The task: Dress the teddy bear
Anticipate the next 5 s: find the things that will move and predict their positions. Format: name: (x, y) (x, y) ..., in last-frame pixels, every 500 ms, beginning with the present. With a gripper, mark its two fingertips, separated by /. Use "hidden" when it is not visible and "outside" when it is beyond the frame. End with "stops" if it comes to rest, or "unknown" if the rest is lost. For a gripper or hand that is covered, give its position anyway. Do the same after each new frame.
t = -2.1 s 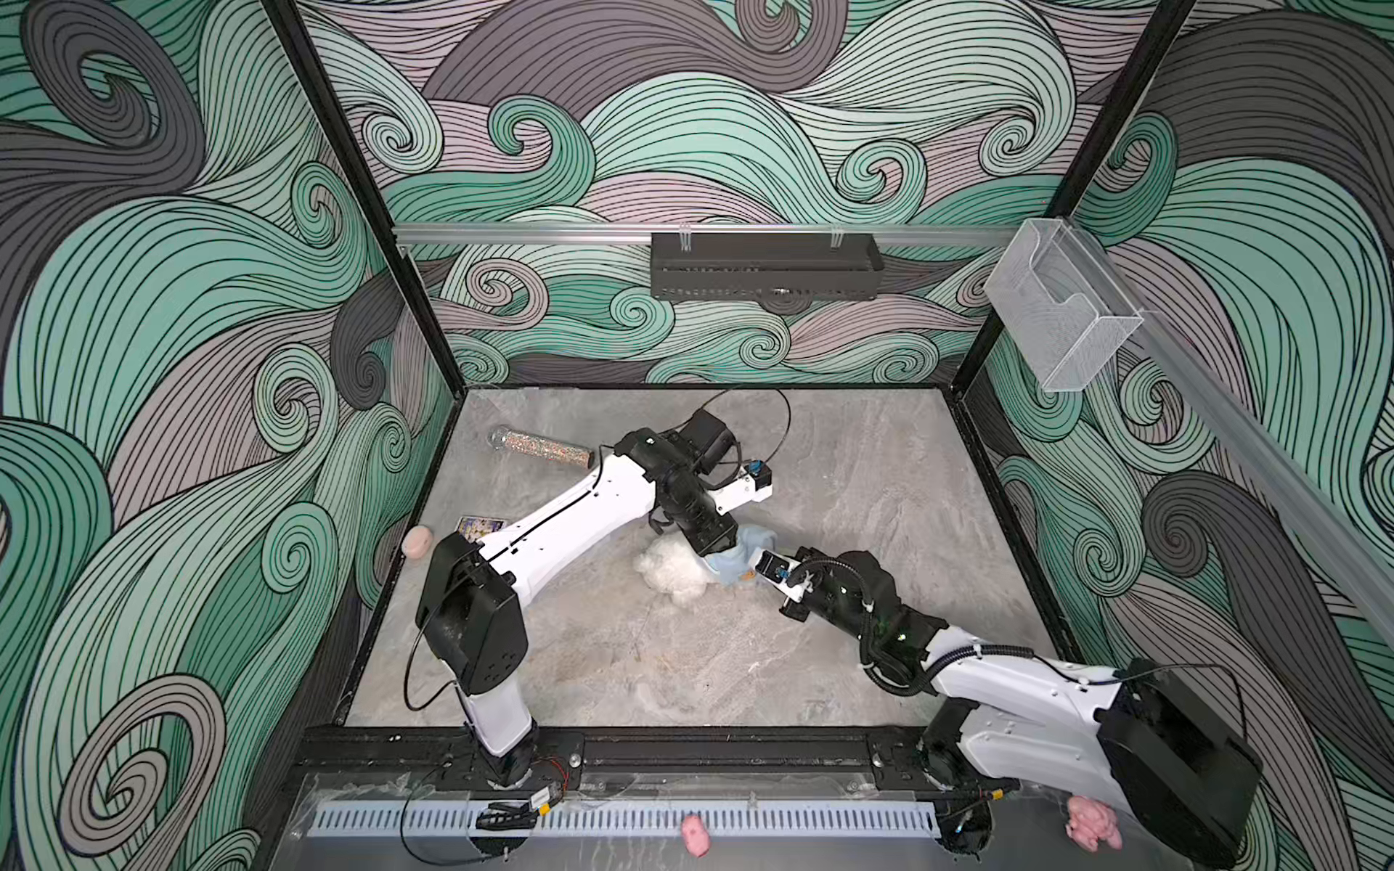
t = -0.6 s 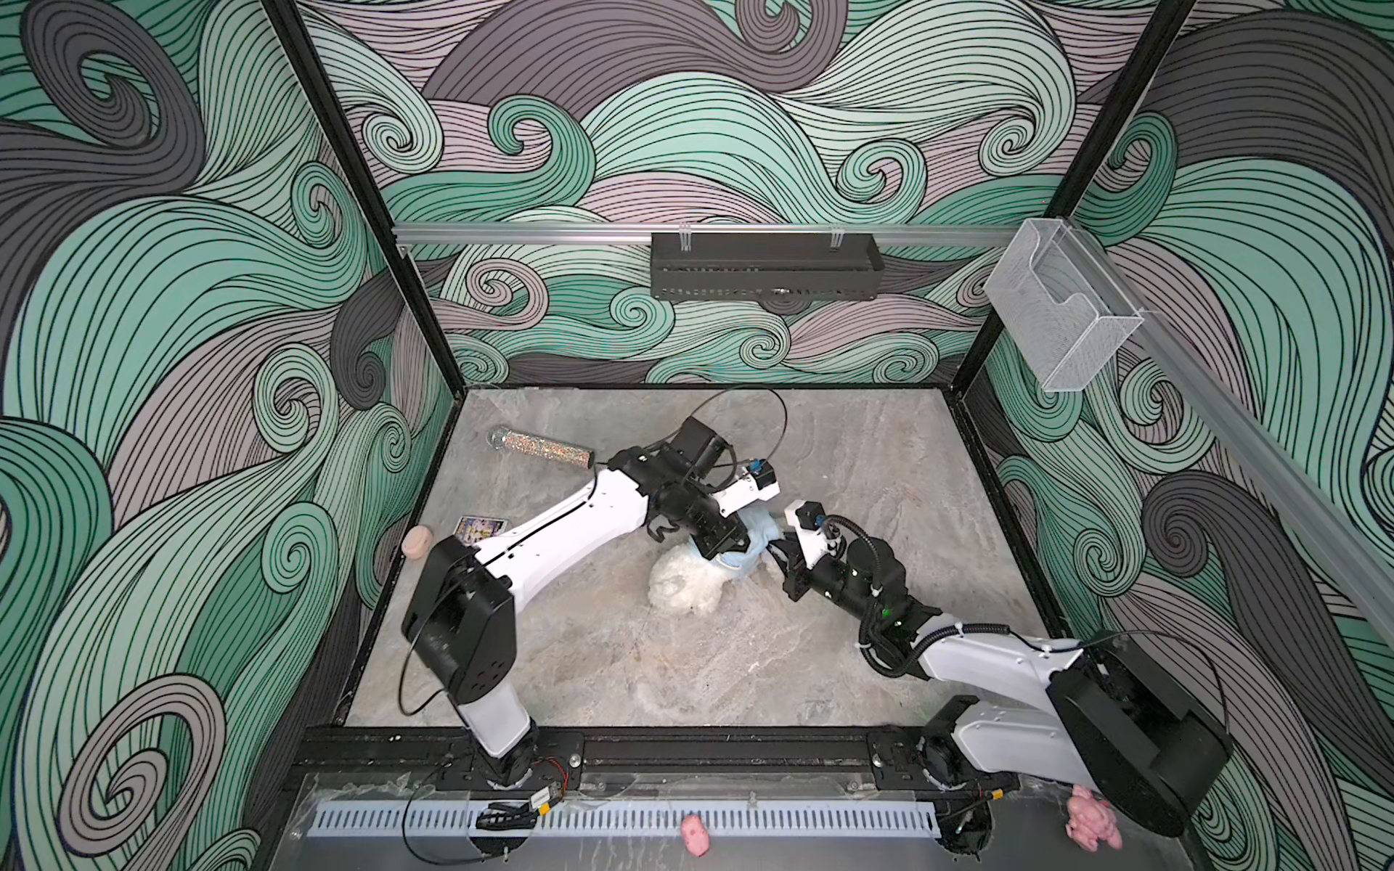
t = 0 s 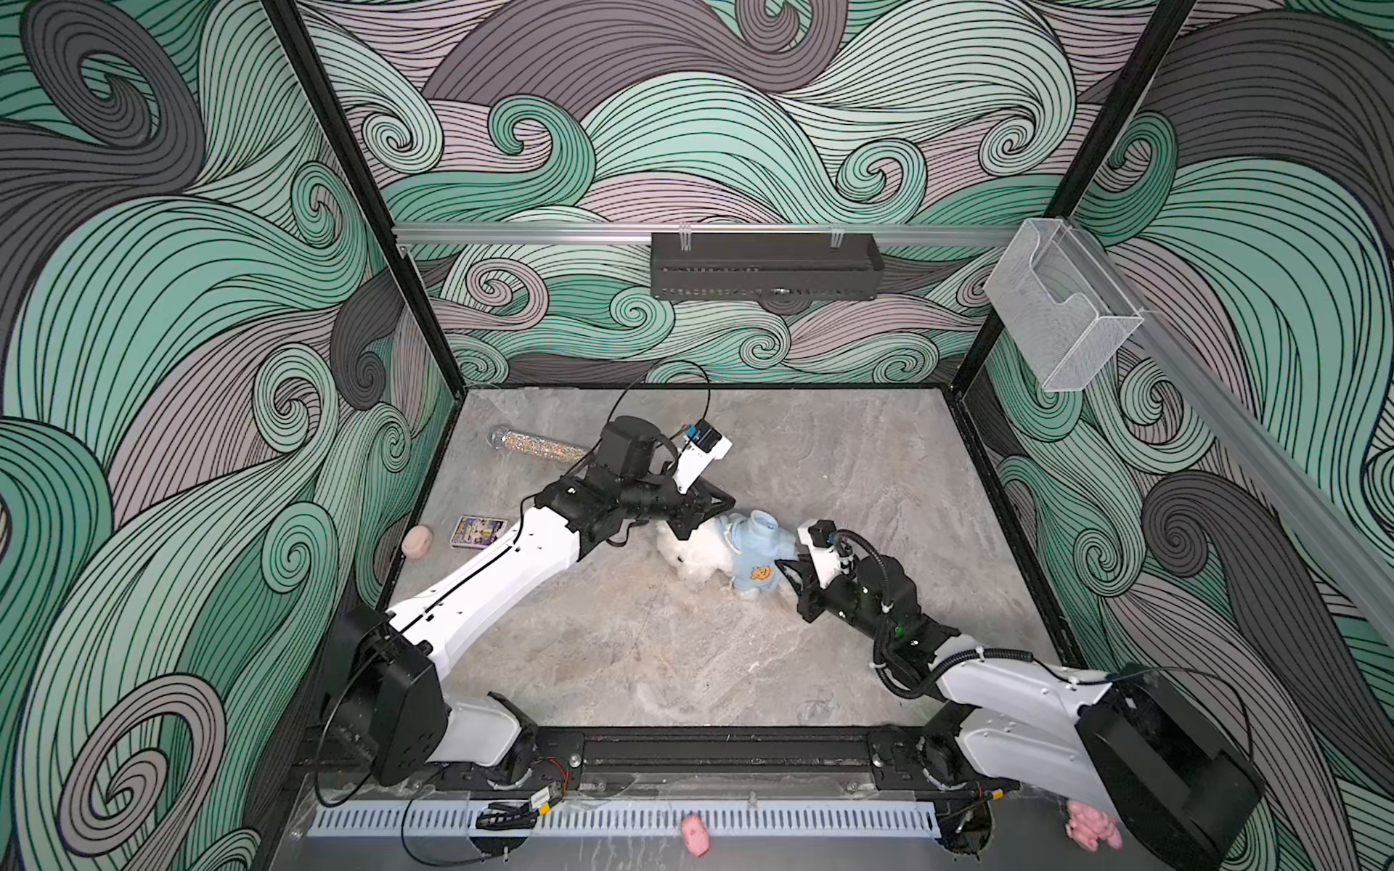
white teddy bear: (736, 553) (723, 571) (722, 577) (720, 582) (718, 582) (720, 575) stops
robot's left gripper: (733, 504)/(734, 505) (753, 516)/(758, 527) (740, 548)/(742, 555) (741, 556)/(745, 573) (742, 551)/(748, 574) (739, 545)/(746, 570) (738, 522)/(744, 549) (755, 519)/(756, 525) (743, 536)/(744, 542) (742, 540)/(745, 559) (753, 552)/(757, 567)

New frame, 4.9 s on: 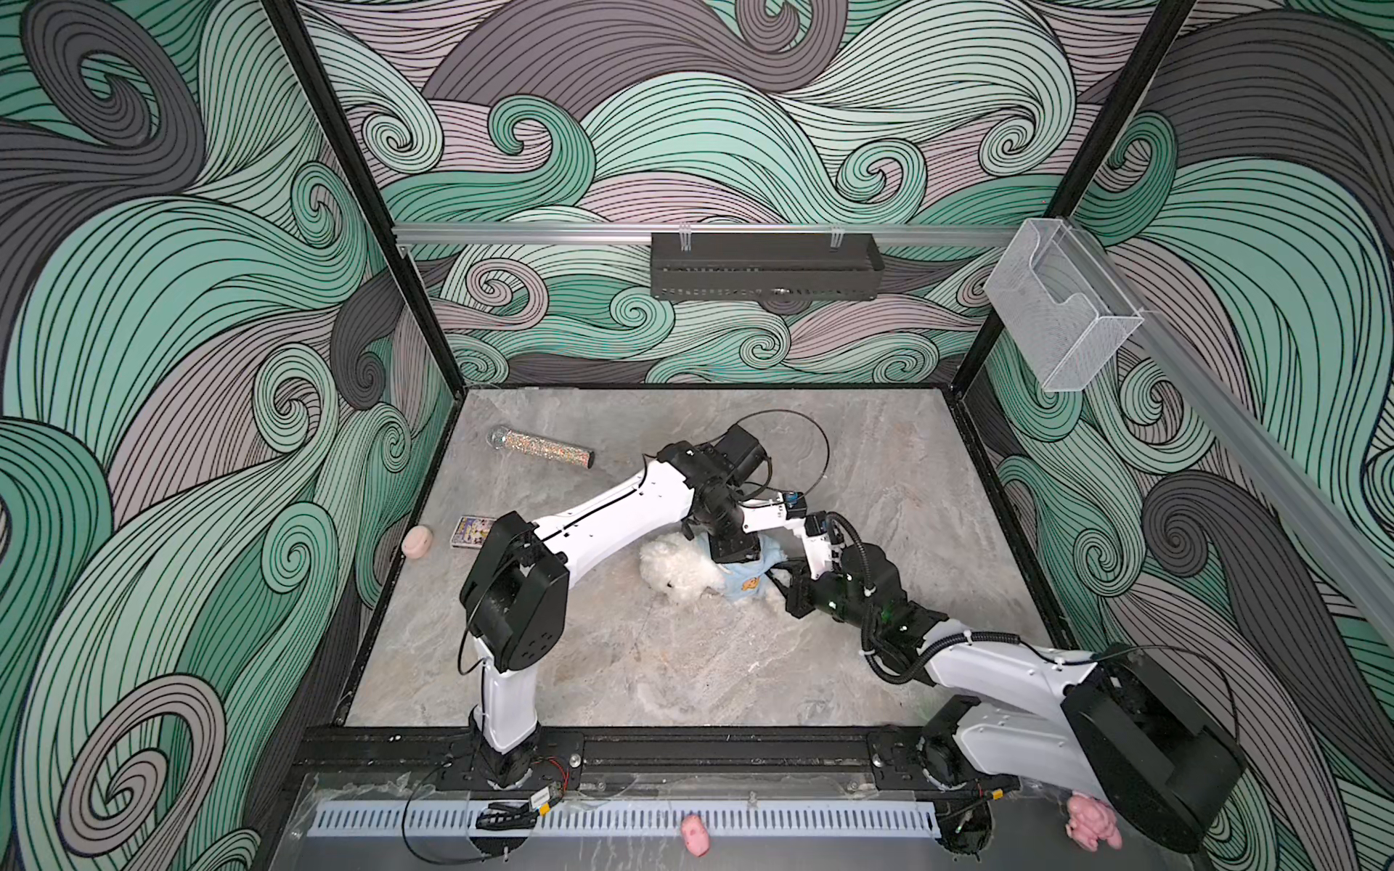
light blue shirt: (752, 568) (752, 566) (754, 553) (751, 558) (746, 561) (739, 563) (733, 566) stops
robot's left gripper: (751, 548)/(755, 567) (753, 553)/(753, 554) (742, 521)/(743, 521) (724, 527)/(725, 527) (728, 533)/(729, 534) (730, 543)/(731, 545) (710, 533)/(711, 534) stops
robot's right gripper: (762, 566)/(765, 565) (766, 561)/(769, 560) (771, 551)/(773, 549) (770, 560)/(772, 558) (758, 555)/(781, 535) (738, 567)/(752, 546) (744, 559)/(745, 558) (744, 563)/(749, 557) (722, 563)/(736, 538) (723, 560)/(729, 552) (735, 557)/(736, 555)

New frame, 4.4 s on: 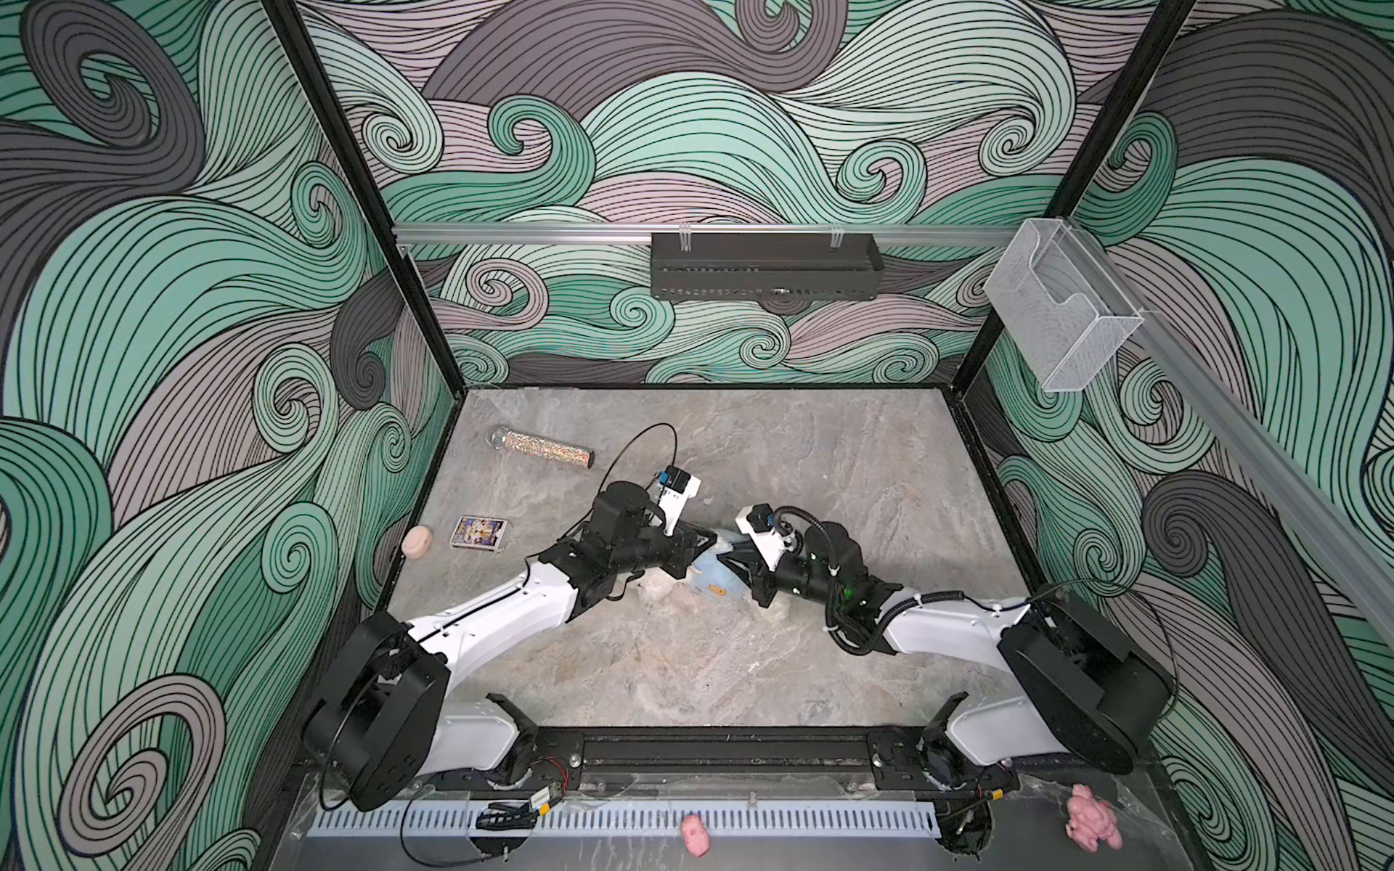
robot's left gripper: (713, 536)/(714, 536) (705, 533)/(706, 534) (703, 528)/(714, 541) (722, 539)/(727, 551) (727, 552)/(731, 568) (731, 555)/(734, 573) (734, 558)/(735, 560) (727, 521)/(728, 522) (708, 526)/(709, 526) (728, 531)/(729, 532) (742, 537)/(743, 537)
robot's right gripper: (720, 556)/(724, 550) (732, 556)/(733, 554) (746, 562)/(747, 561) (746, 565)/(748, 564) (747, 567)/(748, 565) (748, 569)/(749, 567) (751, 564)/(752, 563) (760, 543)/(761, 542) (750, 556)/(754, 553) (735, 568)/(757, 538) (724, 553)/(736, 539)

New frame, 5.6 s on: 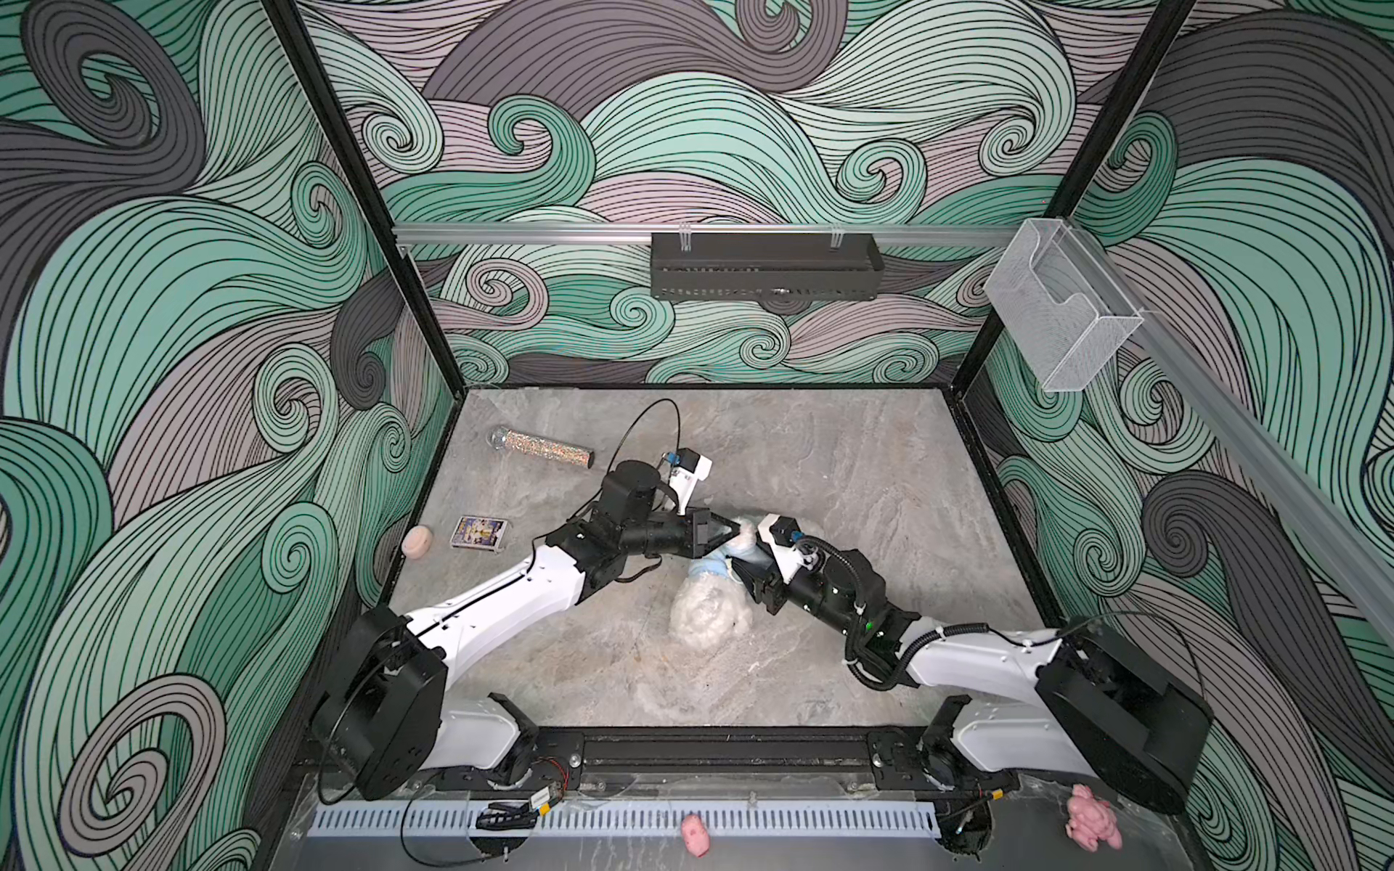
white teddy bear: (721, 579) (734, 573) (743, 584) (745, 582) (736, 571) (740, 576) (744, 583) (737, 579) (730, 575) (734, 564) (701, 529)
light blue shirt: (730, 555) (743, 547) (743, 560) (748, 558) (742, 547) (743, 551) (744, 557) (738, 555) (732, 553) (736, 544) (708, 525)
robot's left gripper: (737, 528)/(738, 528) (753, 535)/(753, 536) (758, 531)/(759, 531) (757, 542)/(758, 543) (760, 531)/(760, 532) (765, 537)/(765, 538) (770, 538)/(771, 538) (762, 525)/(763, 525) (742, 518)/(743, 518) (739, 515)/(742, 516) (658, 465)/(691, 470)
robot's right gripper: (729, 557)/(749, 537) (740, 552)/(760, 530) (751, 538)/(770, 519) (774, 549)/(795, 526) (756, 566)/(773, 539) (751, 563)/(767, 535) (738, 555)/(752, 535) (734, 554)/(752, 539) (730, 549)/(752, 534) (746, 549)/(772, 527) (765, 545)/(791, 529)

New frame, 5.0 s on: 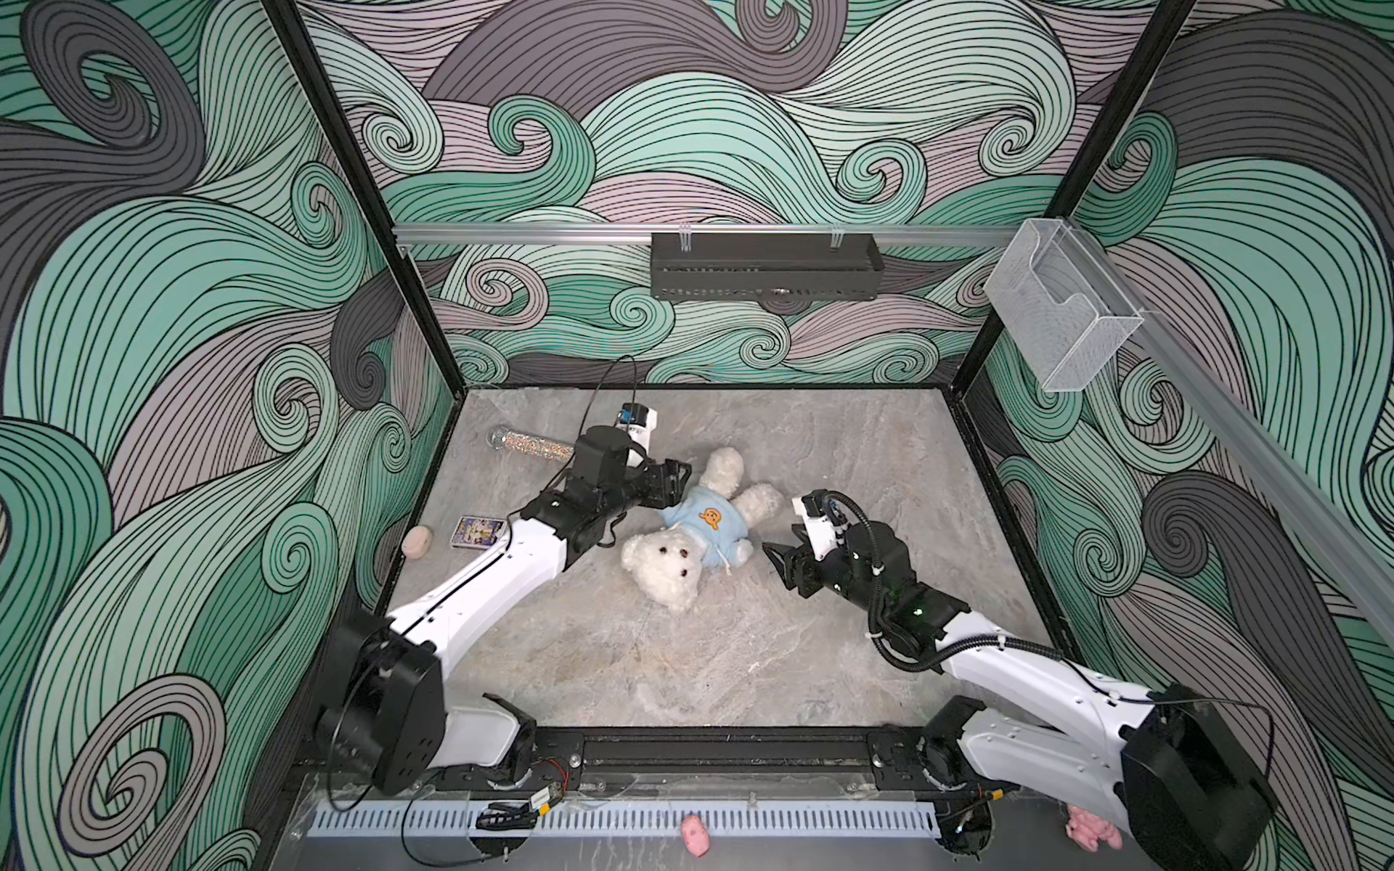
white teddy bear: (701, 529) (693, 519) (712, 517) (726, 530) (731, 543) (734, 554) (729, 562) (731, 569) stops
light blue shirt: (708, 525) (695, 516) (712, 516) (729, 531) (740, 544) (750, 556) (748, 565) stops
robot's left gripper: (658, 465)/(691, 470) (621, 548)/(665, 550) (662, 541)/(674, 541) (686, 556)/(688, 556) (669, 548)/(691, 550) (680, 497)/(711, 524) (746, 522)/(758, 552) (756, 542)/(758, 547) (763, 539)/(765, 542) (764, 559)/(766, 560) (758, 554)/(760, 555)
robot's right gripper: (765, 545)/(791, 529) (748, 514)/(776, 503) (754, 528)/(779, 516) (746, 541)/(762, 525) (750, 531)/(751, 530) (753, 531)/(754, 530) (748, 529)/(749, 529) (746, 528)/(748, 528) (773, 547)/(790, 533) (781, 565)/(789, 561) (785, 560)/(795, 556)

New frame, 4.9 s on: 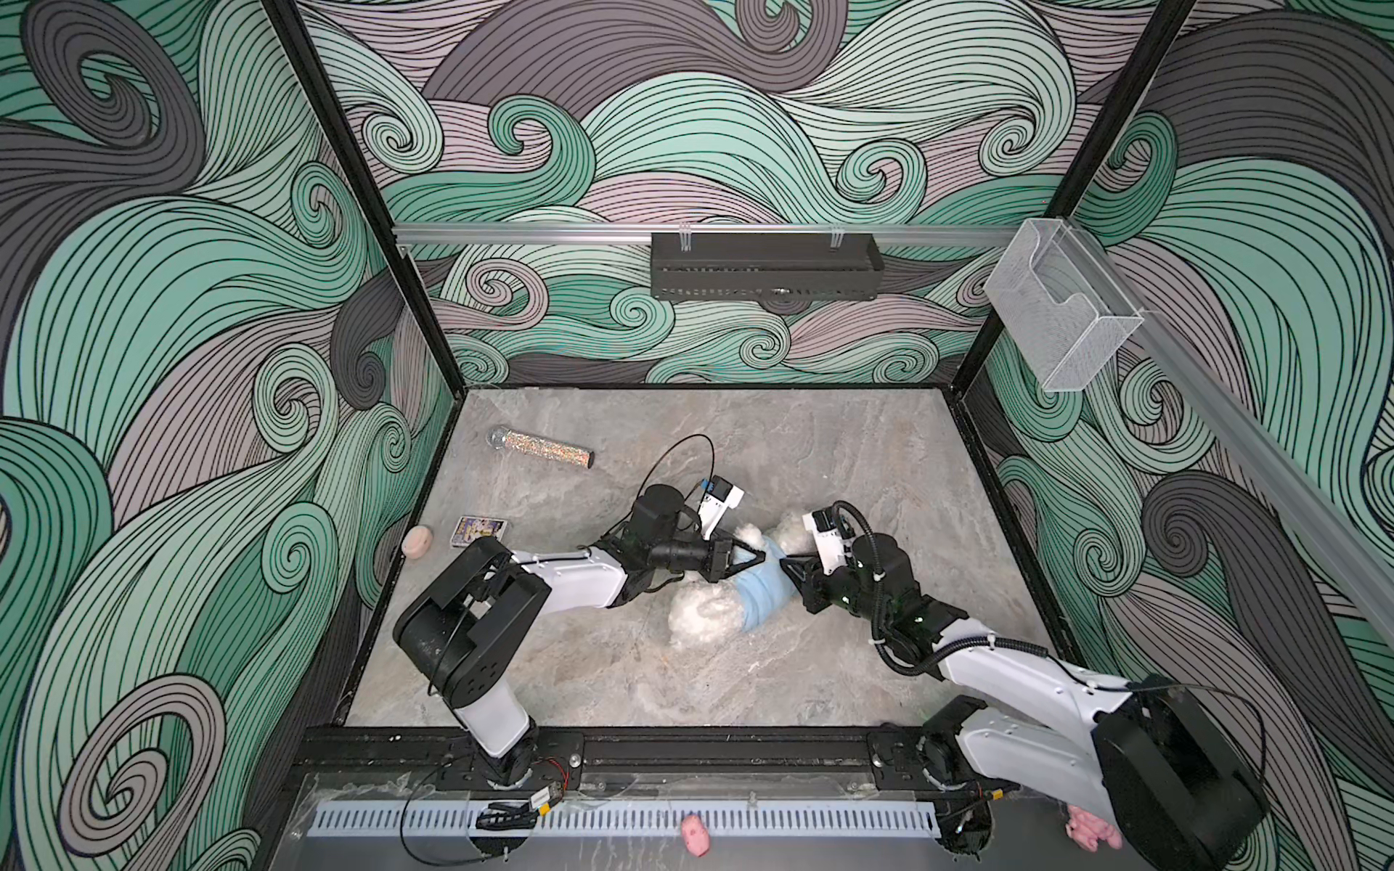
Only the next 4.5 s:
white teddy bear: (740, 584) (721, 549) (726, 553) (728, 563) (736, 581) (721, 571) stops
light blue shirt: (758, 579) (740, 549) (736, 550) (731, 560) (734, 581) (720, 569) stops
robot's left gripper: (762, 556)/(763, 557) (739, 528)/(741, 531) (750, 565)/(752, 594) (703, 537)/(735, 576) (650, 580)/(691, 580) (650, 507)/(692, 507) (562, 482)/(618, 480) (507, 508)/(560, 503) stops
robot's right gripper: (782, 563)/(788, 560) (806, 532)/(829, 521) (822, 527)/(848, 519) (755, 555)/(767, 547) (751, 606)/(759, 600) (718, 606)/(728, 598) (813, 509)/(858, 500) (861, 507)/(915, 507) stops

